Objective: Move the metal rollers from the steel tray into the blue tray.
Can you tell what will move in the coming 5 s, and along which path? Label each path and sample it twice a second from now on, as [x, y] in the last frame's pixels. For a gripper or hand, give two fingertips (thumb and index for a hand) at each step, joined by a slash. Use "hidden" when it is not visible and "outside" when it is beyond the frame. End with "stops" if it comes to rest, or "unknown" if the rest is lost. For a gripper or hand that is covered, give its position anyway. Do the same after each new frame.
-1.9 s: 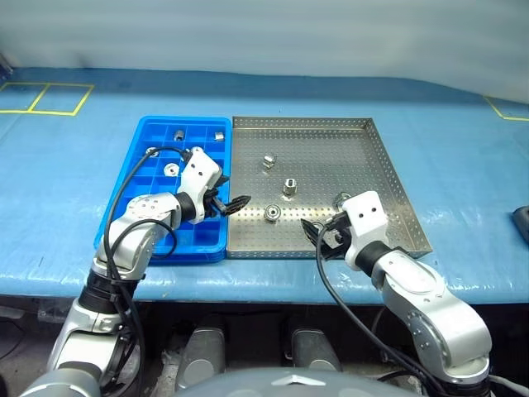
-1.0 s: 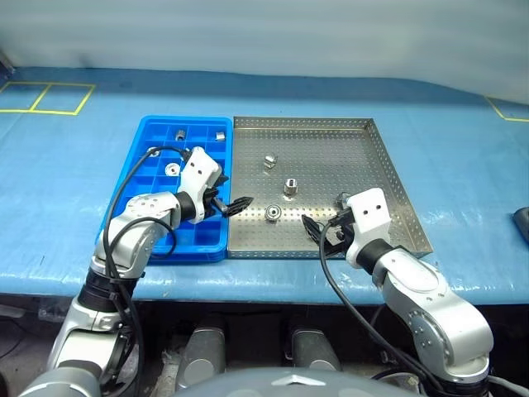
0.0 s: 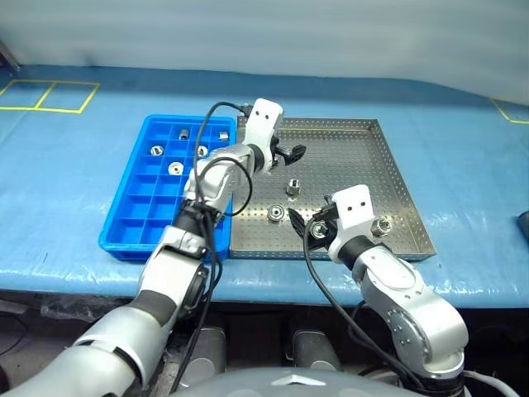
metal roller: [273, 162] [270, 162] [268, 162] [268, 160] [255, 127] [196, 138] [163, 164] hidden hidden [139, 190] [137, 191]
metal roller: hidden hidden [340, 199] [340, 198] [337, 198] hidden [352, 204] [349, 203] [352, 204] [344, 201] [339, 199]
left gripper: [276, 138]/[306, 147] [265, 153]/[293, 161] [259, 161]/[281, 167] [260, 159]/[274, 163] [243, 124]/[257, 130] [183, 137]/[198, 143] [154, 163]/[169, 165] [135, 184]/[159, 185] [150, 160]/[179, 163] [240, 187]/[254, 203] [275, 199]/[284, 217]
right gripper: [288, 208]/[326, 196] [288, 209]/[326, 199] [288, 211]/[326, 201] [288, 213]/[326, 203] [285, 213]/[323, 204] [275, 216]/[311, 204] [266, 218]/[302, 205] [269, 220]/[304, 208] [269, 220]/[304, 208] [293, 227]/[332, 219] [301, 228]/[342, 222]

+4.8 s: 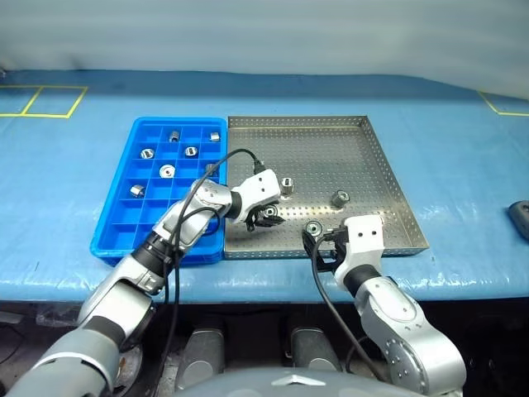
metal roller: [269, 213] [268, 204] [266, 196] [234, 167] [194, 182] hidden hidden hidden [161, 212] hidden hidden
metal roller: [287, 186] [286, 186] [285, 185] [285, 186] [299, 188] [299, 188] [300, 188] [300, 188] [287, 180] [272, 148] [242, 127]
metal roller: [340, 199] [339, 199] [338, 198] [338, 198] [353, 204] [352, 205] [353, 205] [354, 205] [345, 200] [345, 200] [348, 202]
metal roller: hidden hidden hidden [373, 222] [386, 230] [386, 230] [386, 231] [387, 231] [378, 226] [377, 225] [381, 228]
blue compartment tray: [165, 189] [164, 190] [163, 190] [164, 190] [181, 186] [181, 185] [182, 185] [181, 185] [171, 188] [170, 188] [174, 187]
left gripper: [278, 201]/[286, 220] [272, 195]/[281, 211] [266, 189]/[275, 203] [229, 162]/[245, 169] [185, 178]/[205, 180] [167, 192]/[189, 192] [169, 168]/[199, 169] [225, 145]/[260, 150] [285, 169]/[308, 179] [266, 140]/[287, 147] [233, 121]/[253, 126]
right gripper: [302, 230]/[342, 223] [301, 226]/[341, 220] [300, 222]/[340, 216] [290, 219]/[328, 211] [265, 221]/[299, 207] [262, 224]/[296, 209] [264, 225]/[298, 211] [270, 224]/[305, 210] [282, 221]/[318, 211] [276, 217]/[312, 207] [265, 214]/[300, 203]

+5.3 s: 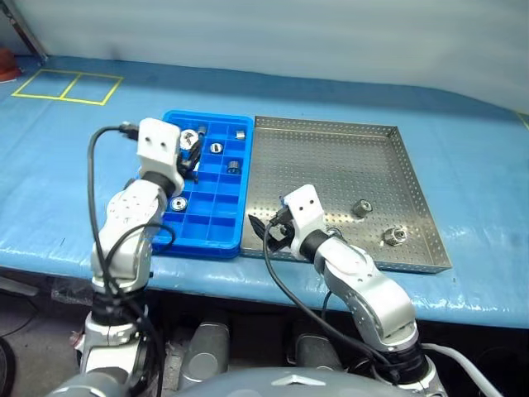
metal roller: hidden [188, 171] [192, 170] [177, 174] [147, 186] [141, 188] [141, 188] [144, 187] [146, 186] [149, 184] [162, 179]
metal roller: [179, 203] [198, 198] [203, 197] hidden [157, 213] [158, 213] [158, 213] [160, 212] [162, 210] [164, 209] [176, 205]
metal roller: [188, 139] [159, 198] [169, 214] [157, 219] [130, 236] [125, 237] [125, 237] [127, 236] [129, 234] [131, 232] [137, 228]
metal roller: [333, 236] [350, 244] [353, 246] [339, 242] [318, 231] [311, 226] [285, 194] [288, 195] [285, 184] [283, 172] [253, 140]
metal roller: [362, 208] [384, 219] [388, 222] hidden [340, 199] hidden [340, 199] hidden hidden [348, 201] [360, 207]
metal roller: [395, 237] [416, 251] [420, 255] [408, 244] hidden hidden [376, 222] [378, 224] [379, 226] [380, 227] [393, 236]
blue compartment tray: [191, 183] [212, 179] [217, 178] [202, 180] [172, 189] [167, 189] [167, 189] [169, 189] [172, 188] [174, 187] [187, 183]
left gripper: [179, 136]/[201, 141] [150, 195]/[169, 198] [144, 198]/[183, 200] [222, 156]/[255, 174] [268, 202]/[293, 231] [277, 218]/[298, 251] [272, 215]/[295, 246] [255, 198]/[281, 222] [248, 197]/[276, 219] [242, 196]/[271, 216] [217, 196]/[249, 211]
right gripper: [248, 214]/[281, 198] [235, 217]/[264, 192] [240, 219]/[270, 198] [314, 192]/[351, 190] [327, 219]/[364, 215] [311, 225]/[347, 216] [304, 220]/[337, 208] [288, 184]/[317, 181] [282, 176]/[306, 173] [276, 169]/[295, 164] [244, 144]/[262, 135]
human hand: outside outside outside outside [344, 201]/[336, 194] [321, 229]/[298, 224] [298, 185]/[293, 161] [521, 304]/[505, 304] outside outside outside

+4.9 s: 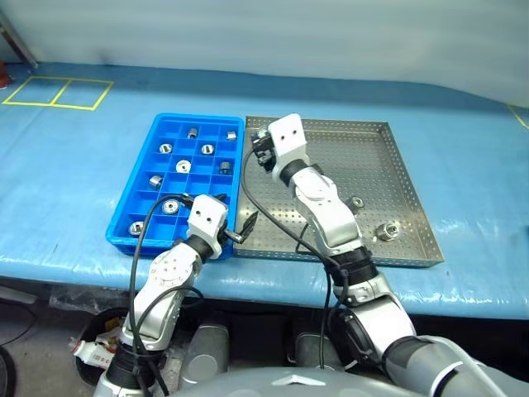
metal roller: [155, 181] [187, 170] [231, 162] [231, 161] [230, 161] [231, 162] [196, 167] [170, 170] [165, 171] [161, 172] [159, 173]
metal roller: [170, 207] [197, 197] [236, 189] [236, 189] [236, 189] [236, 189] [206, 194] [183, 195] [178, 197] [173, 198] [171, 198]
metal roller: [137, 228] hidden [203, 199] [204, 198] [203, 199] [203, 199] [173, 209] [151, 214] [147, 216] [143, 218] [141, 218]
metal roller: [262, 135] [216, 160] [237, 168] [263, 162] [268, 174] [267, 181] [237, 179] [212, 175] hidden hidden hidden
metal roller: [355, 204] [384, 219] [429, 250] [429, 251] [427, 251] [428, 251] hidden [361, 206] [360, 202] [358, 198] [330, 171]
metal roller: [387, 232] [417, 252] [460, 292] [459, 294] [457, 293] [459, 294] [435, 267] hidden hidden hidden hidden
blue compartment tray: [181, 184] [212, 178] [254, 175] [255, 175] [253, 175] [254, 175] [221, 176] [194, 175] [190, 176] [185, 176] [184, 176]
left gripper: [226, 194]/[258, 211] [177, 201]/[213, 213] [178, 201]/[215, 210] [190, 197]/[227, 207] [197, 195]/[233, 208] [201, 197]/[237, 208] [219, 197]/[253, 212] [228, 196]/[259, 212] [228, 180]/[262, 198] [229, 164]/[265, 185] [226, 156]/[261, 175]
right gripper: [253, 139]/[271, 130] [209, 165]/[225, 155] [229, 172]/[246, 162] [252, 170]/[271, 159] [258, 176]/[277, 167] [274, 165]/[303, 155] [363, 191]/[398, 190] [363, 207]/[394, 207] [357, 203]/[387, 201] [350, 198]/[379, 196] [340, 196]/[370, 193]
human hand: outside outside outside outside outside outside outside outside outside [355, 207]/[345, 194] [332, 170]/[324, 160]

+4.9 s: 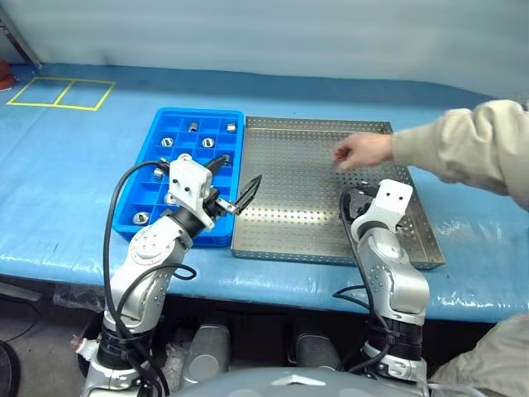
metal roller: [159, 173] [160, 172] [160, 171] [161, 171] [162, 170] [175, 167] [187, 163] [201, 160] [206, 158] [158, 172] [147, 176]
metal roller: [171, 198] [172, 198] hidden hidden hidden hidden hidden [209, 186] [214, 185] [171, 198] [161, 202]
metal roller: [141, 218] [141, 218] [142, 218] [143, 217] [143, 216] [155, 210] [167, 205] [179, 200] hidden [130, 224] [128, 225]
metal roller: hidden hidden [203, 178] [204, 177] [205, 176] [216, 175] [227, 173] [239, 171] [243, 171] hidden [189, 180]
metal roller: [339, 165] [295, 193] [292, 193] [292, 195] [292, 197] [275, 192] [258, 187] [252, 189] [260, 195] hidden [205, 203]
metal roller: hidden [389, 233] [388, 234] [389, 235] [390, 236] [401, 244] [412, 252] [425, 261] [429, 265] [388, 235] [377, 227]
blue compartment tray: [184, 176] [184, 176] [184, 175] [185, 175] [186, 175] [198, 173] [210, 171] [223, 170] [228, 169] [182, 177] [171, 179]
left gripper: [226, 156]/[262, 175] [223, 157]/[259, 175] [209, 161]/[246, 174] [210, 164]/[246, 176] [211, 167]/[246, 179] [196, 173]/[232, 182] [181, 179]/[219, 185] [175, 182]/[215, 188] [193, 173]/[231, 183] [222, 173]/[256, 186] [244, 185]/[274, 205]
right gripper: [342, 196]/[373, 194] [330, 196]/[360, 191] [296, 184]/[326, 180] [289, 190]/[313, 186] [283, 194]/[303, 190] [266, 191]/[285, 185] [249, 187]/[267, 180] [241, 187]/[263, 179] [274, 169]/[307, 160] [359, 205]/[391, 208] [365, 220]/[398, 217]
human hand: [340, 169]/[332, 160] [303, 176]/[288, 157] [522, 337]/[511, 326] outside outside outside outside outside outside outside outside

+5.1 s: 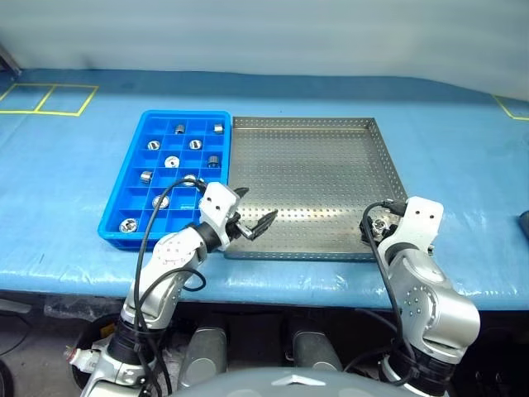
metal roller: [146, 176] [146, 176] [146, 176] hidden [188, 162] [226, 156] [226, 156] [226, 156] [213, 157] [187, 164] [166, 170]
metal roller: [160, 202] [160, 202] [160, 202] hidden [198, 189] [231, 183] [232, 183] [232, 183] [221, 184] [197, 191] [178, 197]
metal roller: [128, 226] [128, 226] [128, 226] [136, 221] [166, 205] [199, 194] [199, 194] [199, 194] hidden hidden hidden
metal roller: [189, 180] [189, 180] [189, 180] [197, 178] [227, 172] [263, 171] [263, 171] [263, 171] [251, 171] [226, 174] [206, 178]
metal roller: [205, 203] [207, 203] [206, 203] [212, 202] hidden [273, 198] hidden hidden [259, 197] hidden hidden
metal roller: [377, 227] [377, 225] [369, 218] [288, 165] [234, 189] [236, 201] [239, 204] [242, 208] [236, 212] hidden hidden
blue compartment tray: [170, 179] [170, 179] [170, 179] [179, 177] [211, 170] [249, 168] [249, 168] [249, 168] [236, 169] [210, 172] [189, 177]
left gripper: [249, 189]/[278, 210] [266, 208]/[290, 238] [262, 201]/[289, 229] [188, 163]/[227, 170] [151, 184]/[193, 188] [161, 189]/[202, 194] [176, 182]/[216, 191] [190, 175]/[230, 189] [207, 167]/[242, 186] [225, 163]/[257, 184] [233, 167]/[263, 190]
right gripper: [363, 222]/[395, 217] [360, 217]/[388, 217] [360, 213]/[380, 213] [279, 168]/[298, 160] [223, 189]/[243, 181] [219, 199]/[245, 192] [226, 202]/[253, 192] [232, 205]/[261, 192] [264, 192]/[297, 177] [292, 195]/[328, 183] [304, 202]/[341, 193]

